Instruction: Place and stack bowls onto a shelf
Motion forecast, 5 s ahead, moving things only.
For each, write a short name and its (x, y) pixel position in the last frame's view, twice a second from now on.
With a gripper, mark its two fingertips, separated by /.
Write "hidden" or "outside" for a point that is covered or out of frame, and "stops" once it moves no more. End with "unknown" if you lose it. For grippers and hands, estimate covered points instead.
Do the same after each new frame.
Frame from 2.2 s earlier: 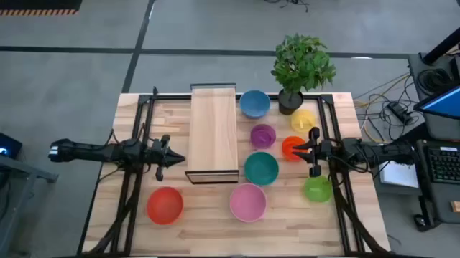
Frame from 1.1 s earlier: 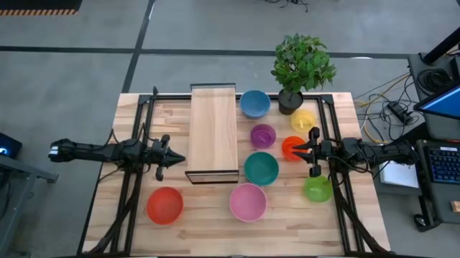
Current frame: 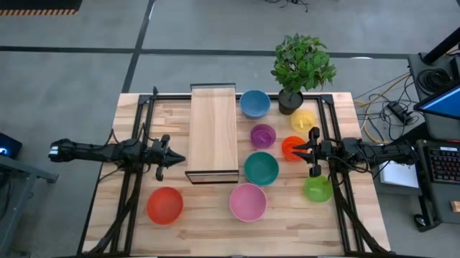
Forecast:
robot's left gripper: (185, 159)/(185, 159) (185, 156)/(185, 156) (169, 145)/(169, 145) (167, 144)/(167, 144) (173, 136)/(173, 136) (181, 130)/(181, 130) stops
robot's right gripper: (290, 153)/(290, 150) (290, 153)/(290, 150) (290, 153)/(290, 150) (293, 151)/(293, 148) (290, 146)/(290, 144) (285, 146)/(287, 145) (277, 158)/(280, 156) (276, 159)/(278, 157) (274, 150)/(276, 148) (266, 147)/(268, 145) (267, 153)/(273, 148)

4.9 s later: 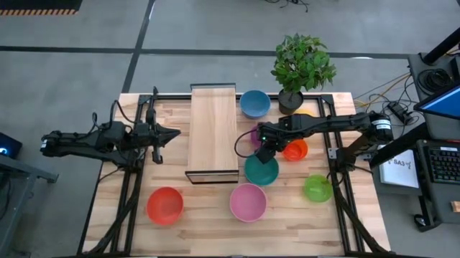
teal bowl: (261, 168) (261, 168) (262, 169) (258, 164) (259, 159) (252, 153) (236, 139) (221, 125) (216, 121) stops
robot's right gripper: (266, 152)/(271, 148) (270, 157)/(276, 151) (267, 157)/(271, 154) (268, 154)/(268, 154) (271, 146)/(271, 146) (257, 142)/(257, 142) (231, 128)/(231, 128) (228, 112)/(228, 112) (226, 110)/(226, 109) (220, 109)/(224, 106) (219, 105)/(222, 100)

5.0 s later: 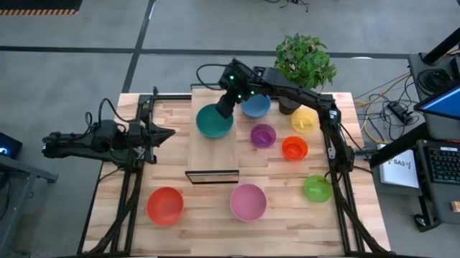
teal bowl: (214, 120) (212, 116) (210, 111) (208, 106) (209, 105) stops
robot's left gripper: (175, 132)/(175, 132) (176, 132)/(176, 132) (176, 132)/(176, 132) (176, 132)/(176, 132) (177, 133)/(177, 133) (177, 133)/(177, 133) (177, 133)/(177, 133) (182, 136)/(182, 136) (189, 139)/(189, 139) (192, 140)/(192, 140) (193, 140)/(193, 140)
robot's right gripper: (219, 105)/(222, 100) (221, 148)/(221, 147) (221, 133)/(221, 133) (221, 126)/(221, 126) (204, 127)/(204, 127) (210, 118)/(210, 118) (223, 136)/(223, 136) (241, 161)/(241, 161) (261, 156)/(262, 156) (267, 157)/(268, 156) (284, 149)/(290, 146)

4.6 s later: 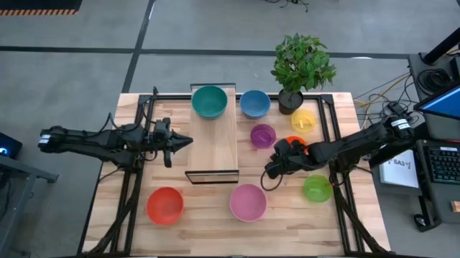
small orange bowl: (295, 148) (294, 148) (293, 148) (292, 148) (287, 148) (261, 147) (236, 147) (217, 145) (215, 140) stops
robot's left gripper: (193, 140)/(193, 140) (193, 140)/(193, 140) (194, 140)/(194, 140) (196, 141)/(196, 141) (197, 141)/(197, 141) (197, 141)/(197, 141) (197, 141)/(197, 141) (193, 140)/(193, 140) (193, 140)/(193, 140) (194, 147)/(194, 147) (196, 160)/(196, 160)
robot's right gripper: (271, 157)/(272, 156) (285, 147)/(291, 145) (281, 153)/(287, 150) (284, 154)/(284, 154) (280, 155)/(280, 155) (261, 157)/(261, 157) (230, 163)/(230, 163) (213, 159)/(213, 159) (212, 155)/(212, 150) (210, 155)/(211, 147) (228, 148)/(228, 148)

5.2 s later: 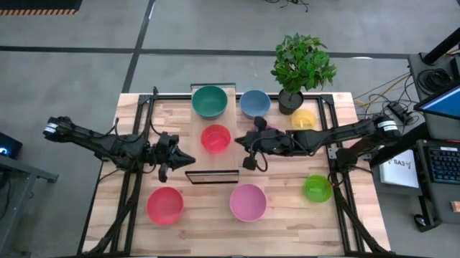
red bowl: (165, 206) (165, 206) (165, 206) (165, 206) (165, 206) (165, 206) (165, 206) (168, 188) (173, 157) (179, 125) (188, 93)
robot's left gripper: (195, 161)/(195, 161) (195, 160)/(195, 160) (189, 178)/(189, 178) (171, 188)/(171, 188) (164, 192)/(164, 192) (155, 187)/(156, 189) (162, 182)/(163, 191) (164, 189)/(164, 189) (164, 181)/(164, 181) (160, 106)/(160, 106) (173, 79)/(173, 79)
robot's right gripper: (234, 140)/(234, 140) (226, 137)/(226, 137) (234, 137)/(234, 137) (234, 150)/(234, 150) (234, 151)/(234, 151) (234, 151)/(234, 151) (235, 155)/(235, 155) (235, 156)/(235, 156) (241, 168)/(241, 167) (258, 176)/(258, 176) (264, 177)/(264, 177)

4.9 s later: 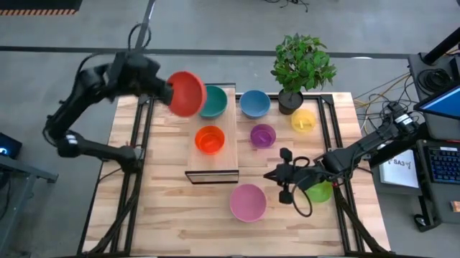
red bowl: (186, 94) (196, 88) (203, 87) (205, 92) (207, 97) stops
robot's left gripper: (171, 84)/(171, 84) (185, 76)/(185, 76) (193, 80)/(193, 80) (193, 87)/(193, 87) (192, 87)/(194, 88) (192, 79)/(196, 82) (194, 74)/(194, 74) (193, 92)/(193, 92) (193, 96)/(193, 96) (195, 108)/(195, 108) (194, 133)/(194, 133)
robot's right gripper: (264, 177)/(264, 177) (265, 176)/(265, 176) (266, 177)/(266, 177) (266, 177)/(266, 177) (266, 177)/(266, 177) (266, 175)/(266, 175) (264, 176)/(264, 176) (264, 176)/(264, 176) (263, 176)/(263, 176) (263, 173)/(263, 173) (263, 149)/(263, 149)

